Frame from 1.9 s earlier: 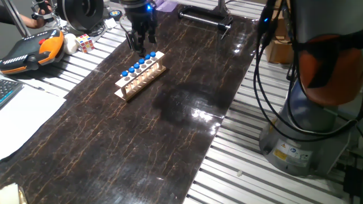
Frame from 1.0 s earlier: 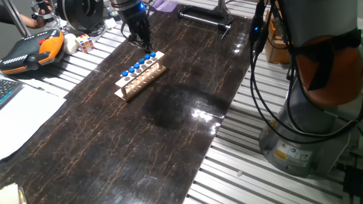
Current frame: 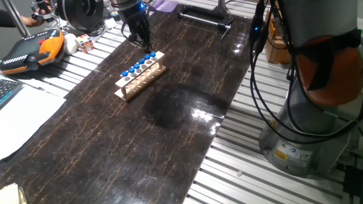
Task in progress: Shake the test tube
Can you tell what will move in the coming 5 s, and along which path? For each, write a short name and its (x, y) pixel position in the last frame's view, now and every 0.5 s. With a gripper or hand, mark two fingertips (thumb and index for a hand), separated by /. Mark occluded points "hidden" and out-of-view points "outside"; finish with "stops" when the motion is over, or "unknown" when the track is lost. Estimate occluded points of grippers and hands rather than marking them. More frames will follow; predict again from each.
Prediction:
human hand: (44, 11)/(49, 6) (28, 9)/(31, 5) (21, 8)/(25, 4) (19, 6)/(22, 4) (19, 6)/(23, 3) (21, 7)/(25, 4) (23, 9)/(28, 5) (26, 11)/(31, 6) (27, 12)/(33, 7) stops
gripper: (149, 50)/(149, 50) (149, 51)/(149, 51) (149, 51)/(149, 51) (148, 49)/(148, 49) (143, 46)/(144, 40) (142, 49)/(144, 38) (145, 50)/(147, 39) (149, 54)/(151, 44) (151, 57)/(153, 46) (153, 61)/(154, 51) (153, 61)/(154, 53)

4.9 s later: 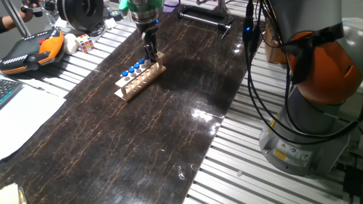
blue-capped test tube: (155, 62) (155, 62) (155, 61) (154, 59) (149, 51) (145, 43) (141, 39) stops
human hand: (28, 14)/(35, 9) (28, 14)/(35, 9) (28, 13)/(34, 8) (26, 11)/(32, 6) (21, 7)/(26, 3) (17, 3)/(21, 1) outside outside outside outside outside
gripper: (153, 61)/(154, 53) (153, 60)/(154, 54) (153, 59)/(153, 55) (152, 56)/(153, 52) (148, 46)/(148, 43) (143, 35)/(144, 32) (139, 30)/(140, 27) stops

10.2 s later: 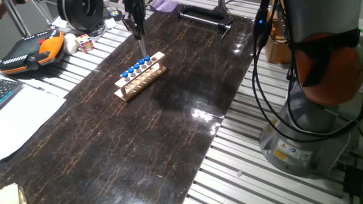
blue-capped test tube: (141, 45) (145, 42) (146, 34) (143, 44) (143, 47) (145, 41) (150, 28) (149, 31) (143, 39) (141, 42) (143, 39)
gripper: (139, 37)/(141, 34) (141, 35)/(144, 32) (142, 27)/(144, 23) (140, 38)/(142, 35) (140, 40)/(143, 37) (142, 31)/(144, 28) (149, 19)/(150, 15) (146, 24)/(147, 21) (139, 32)/(142, 29) (137, 37)/(141, 35) (138, 36)/(142, 33)

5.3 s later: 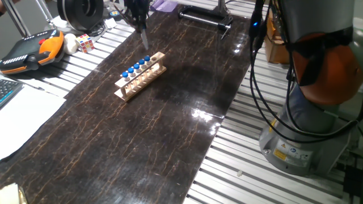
blue-capped test tube: (144, 38) (150, 29) (149, 30) (145, 36) (142, 43) (141, 46) (144, 46) (148, 45) (149, 47) (152, 51) (153, 54)
gripper: (141, 30)/(144, 27) (146, 22)/(148, 18) (145, 24)/(146, 20) (140, 32)/(143, 28) (137, 39)/(141, 36) (138, 37)/(141, 34) (142, 35)/(145, 31) (145, 37)/(147, 33) (147, 41)/(149, 38) (150, 44)/(152, 41) (151, 48)/(152, 45)

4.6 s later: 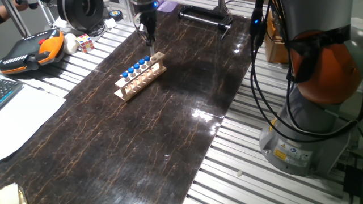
blue-capped test tube: (152, 52) (153, 55) (154, 58) (154, 60) (154, 62) stops
gripper: (150, 45)/(152, 42) (151, 49)/(152, 47) (151, 53)/(153, 50) (152, 55)/(153, 52) (153, 57)/(154, 54) (152, 58)/(154, 55) (152, 59)/(154, 54) (152, 55)/(153, 51) (152, 57)/(153, 53) (152, 58)/(153, 54) (151, 58)/(154, 50)

